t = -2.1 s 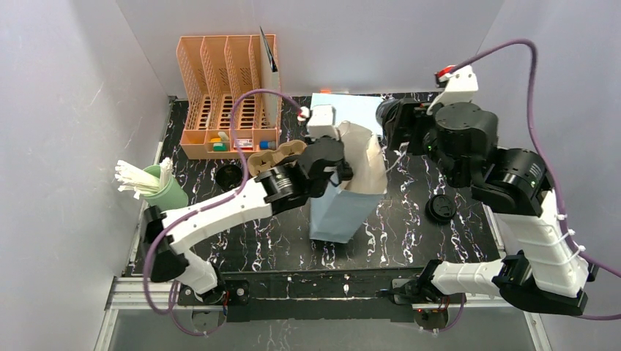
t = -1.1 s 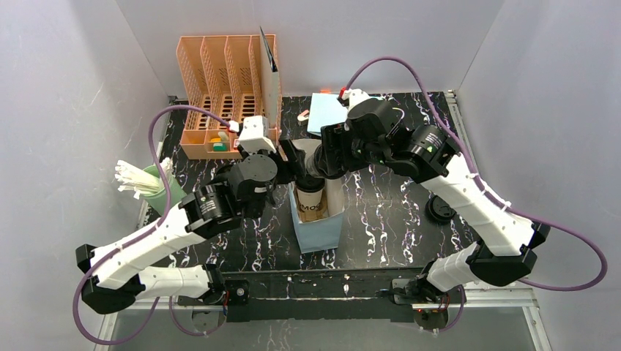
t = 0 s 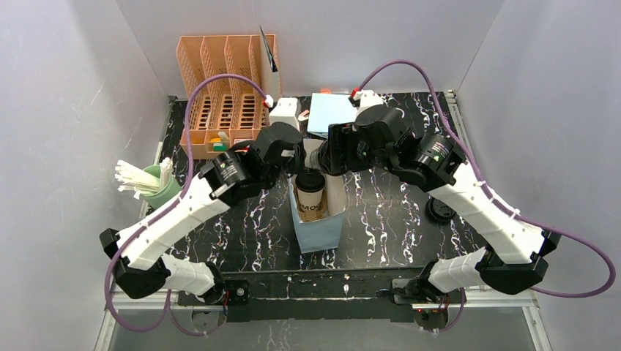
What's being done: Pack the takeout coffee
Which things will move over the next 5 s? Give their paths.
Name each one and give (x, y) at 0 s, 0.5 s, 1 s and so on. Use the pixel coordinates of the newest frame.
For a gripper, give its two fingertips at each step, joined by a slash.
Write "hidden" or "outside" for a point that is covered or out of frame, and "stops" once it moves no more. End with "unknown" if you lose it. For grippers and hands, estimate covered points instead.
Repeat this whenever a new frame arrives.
light blue paper bag: (317, 197) (317, 197) (317, 197) (313, 197) (316, 193) (322, 188) (327, 183) (337, 183) (348, 195) (350, 201) (351, 201)
printed coffee cup with black lid: (310, 194) (310, 194) (310, 194) (308, 193) (311, 189) (314, 184) (318, 179) (328, 175) hidden hidden hidden
coffee cup with black lid: (331, 158) (322, 167) (321, 168) (317, 169) (318, 169) (322, 168) (326, 167) (338, 182) (345, 201) (350, 203) (355, 204)
left gripper: (298, 168)/(303, 165) (287, 167)/(292, 165) (288, 169)/(293, 167) (286, 169)/(290, 167) (289, 164)/(294, 161) (294, 157)/(299, 154) (300, 151)/(303, 147) (314, 153)/(318, 149) (321, 163)/(325, 159) (316, 165)/(320, 162) (311, 154)/(320, 154)
right gripper: (332, 174)/(330, 143) (324, 181)/(317, 152) (323, 181)/(316, 153) (320, 182)/(311, 154) (321, 182)/(311, 155) (325, 181)/(314, 155) (330, 180)/(317, 154) (343, 196)/(328, 171) (347, 214)/(331, 190) (350, 215)/(335, 193) (355, 216)/(341, 195)

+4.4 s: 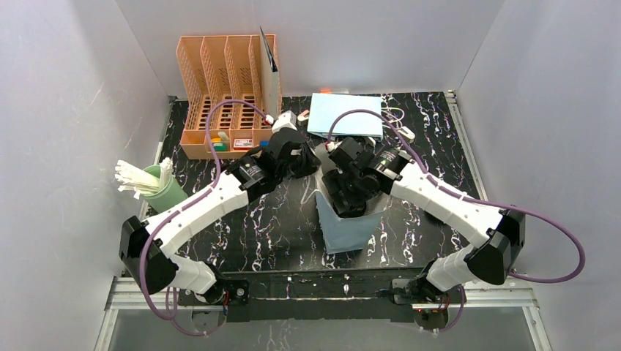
light blue paper bag: (349, 201) (351, 201) (353, 201) (353, 201) (357, 197) (363, 190) (365, 188) (367, 187) (366, 186) (359, 180) (349, 180)
printed coffee cup with black lid: hidden hidden (334, 185) (334, 185) (338, 181) (340, 172) (341, 172) (342, 172) (342, 173) (336, 176) (329, 177)
coffee cup with black lid: (349, 203) (355, 204) (360, 206) (360, 206) (365, 205) (367, 202) (367, 201) (368, 200) (366, 200) (363, 197) (358, 192)
left gripper: (316, 167)/(320, 163) (312, 156)/(320, 155) (307, 145)/(319, 147) (319, 154)/(327, 154) (320, 161)/(326, 159) (321, 167)/(326, 165) (323, 168)/(328, 165) (325, 168)/(330, 165) (325, 169)/(330, 166) (320, 168)/(325, 165) (317, 160)/(321, 156)
right gripper: (349, 215)/(335, 193) (354, 216)/(340, 194) (359, 217)/(345, 196) (359, 217)/(345, 196) (364, 216)/(349, 195) (366, 215)/(351, 193) (366, 214)/(352, 192) (366, 213)/(353, 191) (364, 213)/(352, 191) (363, 210)/(350, 188) (358, 204)/(348, 183)

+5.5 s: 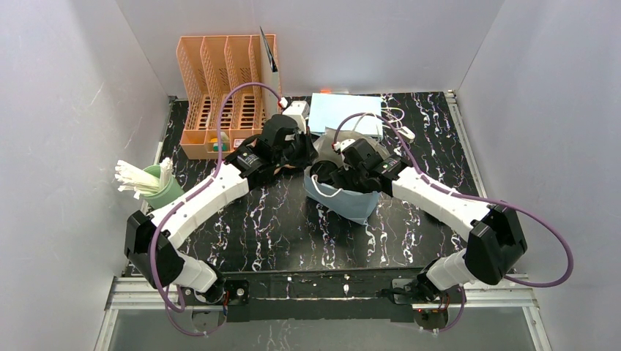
left gripper: (312, 159)/(317, 155) (310, 159)/(315, 155) (310, 159)/(314, 155) (310, 160)/(314, 156) (310, 161)/(315, 157) (311, 161)/(316, 157) (314, 159)/(319, 156) (318, 156)/(323, 153) (293, 139)/(304, 139) (239, 145)/(251, 145) (182, 152)/(195, 152)
right gripper: (354, 202)/(344, 180) (353, 202)/(344, 180) (353, 201)/(342, 180) (353, 199)/(333, 181) (355, 188)/(334, 183) (356, 168)/(337, 174) (368, 146)/(348, 152) (390, 125)/(370, 127) (386, 122)/(367, 124) (374, 125)/(355, 127) (361, 127)/(343, 129)

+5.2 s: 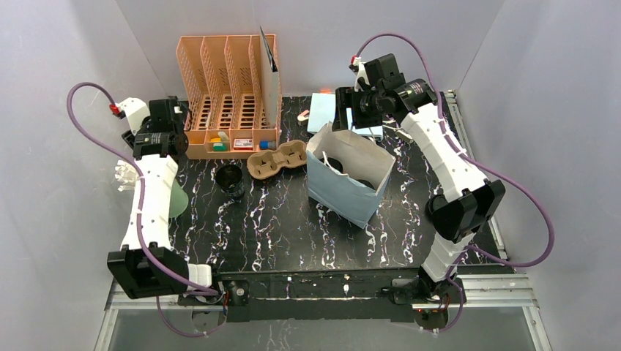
white wrapped straw: (146, 180) hidden hidden hidden hidden (146, 178) (146, 174) (145, 169) (148, 141) (194, 108) (260, 95)
left gripper: (163, 155)/(176, 155) (148, 175)/(161, 175) (127, 175)/(138, 182) (124, 173)/(132, 181) (127, 172)/(132, 177) (129, 169)/(133, 173) (131, 164)/(135, 167) (133, 158)/(137, 161) (134, 138)/(137, 143) (171, 109)/(171, 114) (227, 93)/(225, 97)
right gripper: (357, 128)/(339, 130) (357, 128)/(339, 130) (356, 128)/(338, 130) (355, 128)/(336, 130) (353, 127)/(333, 129) (352, 127)/(331, 129) (352, 128)/(331, 130) (352, 129)/(331, 131) (354, 130)/(332, 133) (363, 126)/(341, 127) (377, 125)/(358, 123)

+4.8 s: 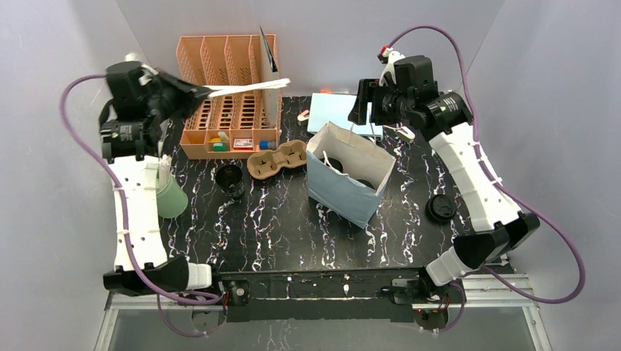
white wrapped straw: (243, 88) (286, 104) (315, 121) (323, 136) (341, 150) (351, 165) (352, 173) stops
left gripper: (210, 90)/(209, 95) (253, 96)/(251, 101) (283, 105)/(280, 110) (291, 119)/(288, 124) (315, 129)/(312, 133) (320, 132)/(325, 131) (289, 137)/(304, 128) (246, 154)/(260, 146) (234, 169)/(249, 164) (233, 183)/(248, 180) (228, 192)/(243, 190)
right gripper: (376, 124)/(353, 123) (379, 126)/(365, 122) (381, 127)/(371, 121) (379, 127)/(370, 121) (377, 128)/(368, 122) (380, 128)/(365, 126) (394, 135)/(374, 132) (413, 151)/(397, 142) (416, 168)/(401, 158) (411, 189)/(397, 182) (409, 204)/(395, 201)

